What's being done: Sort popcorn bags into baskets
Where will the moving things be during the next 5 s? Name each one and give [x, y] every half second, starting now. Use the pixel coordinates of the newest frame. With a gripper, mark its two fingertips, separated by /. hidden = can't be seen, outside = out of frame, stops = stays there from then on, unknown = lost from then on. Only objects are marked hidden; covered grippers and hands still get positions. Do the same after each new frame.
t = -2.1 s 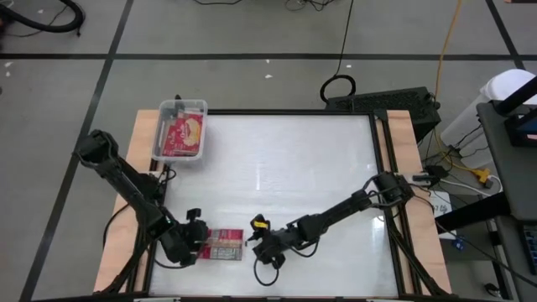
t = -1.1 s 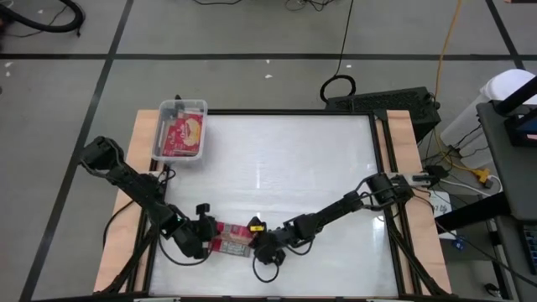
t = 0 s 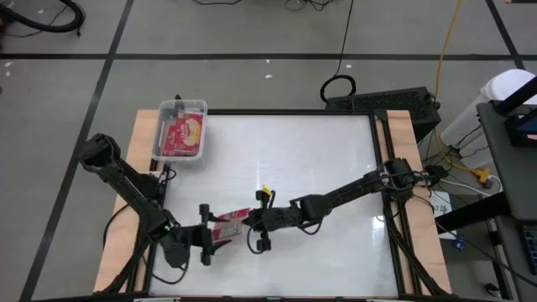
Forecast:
red popcorn bag: [232, 224] [232, 215] [237, 213] [237, 209] [239, 206] [246, 201] [260, 190] [266, 197] [268, 208] [258, 203] [253, 200]
robot's left gripper: [231, 222]/[232, 241] [234, 209]/[236, 220] [233, 212]/[233, 215] [231, 208]/[231, 211] [234, 202]/[234, 208] [229, 188]/[232, 202] [231, 192]/[234, 202] [233, 197]/[233, 208] [228, 195]/[226, 208] [243, 194]/[242, 208] [245, 196]/[244, 210]
robot's right gripper: [243, 222]/[243, 222] [240, 216]/[240, 216] [246, 213]/[247, 210] [242, 216]/[245, 200] [239, 205]/[240, 203] [255, 202]/[255, 202] [275, 194]/[275, 194] [283, 199]/[283, 199] [288, 210]/[288, 210] [272, 199]/[272, 199] [271, 199]/[271, 199]

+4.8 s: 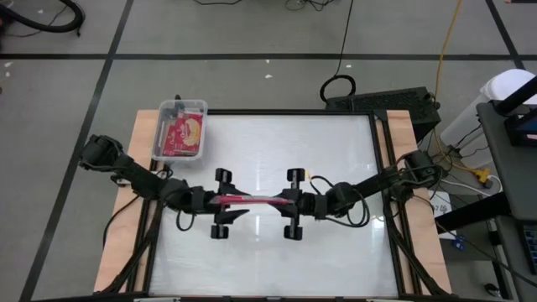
red popcorn bag: [253, 200] [252, 198] [248, 181] [213, 140] [182, 120] [185, 129] [184, 128] [183, 126] [183, 129] stops
robot's left gripper: [250, 196]/[249, 210] [245, 200]/[244, 204] [240, 184]/[240, 185] [203, 132]/[204, 133] [178, 124]/[179, 125] [181, 135]/[182, 137] [176, 129]/[180, 132] [167, 123]/[175, 128] [166, 117]/[175, 123] [170, 125]/[179, 130] [179, 128]/[187, 133]
robot's right gripper: [271, 199]/[271, 199] [272, 198]/[272, 198] [271, 186]/[273, 179] [264, 191]/[270, 181] [266, 204]/[269, 196] [266, 207]/[269, 198] stops

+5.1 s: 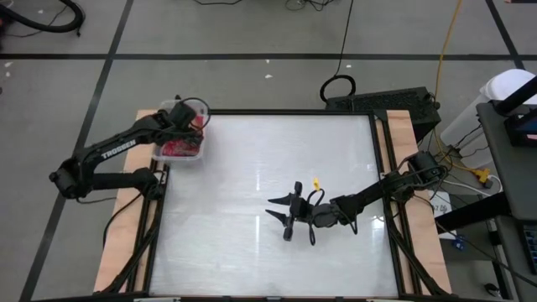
robot's left gripper: [181, 127]/[189, 132] [189, 124]/[196, 130] [193, 150]/[194, 153] [209, 175]/[209, 175] [214, 181]/[214, 182] [216, 187]/[216, 187] [214, 186]/[214, 186] [213, 186]/[213, 186] [213, 186]/[213, 186] [213, 186]/[213, 186] [214, 181]/[214, 181]
robot's right gripper: [266, 209]/[268, 200] [266, 209]/[269, 201] [273, 202]/[274, 196] [300, 185]/[300, 184] [316, 180]/[316, 180] [324, 180]/[324, 180] [327, 181]/[327, 181] [335, 182]/[335, 182] [339, 184]/[339, 184] [337, 180]/[337, 180] [337, 177]/[337, 177]

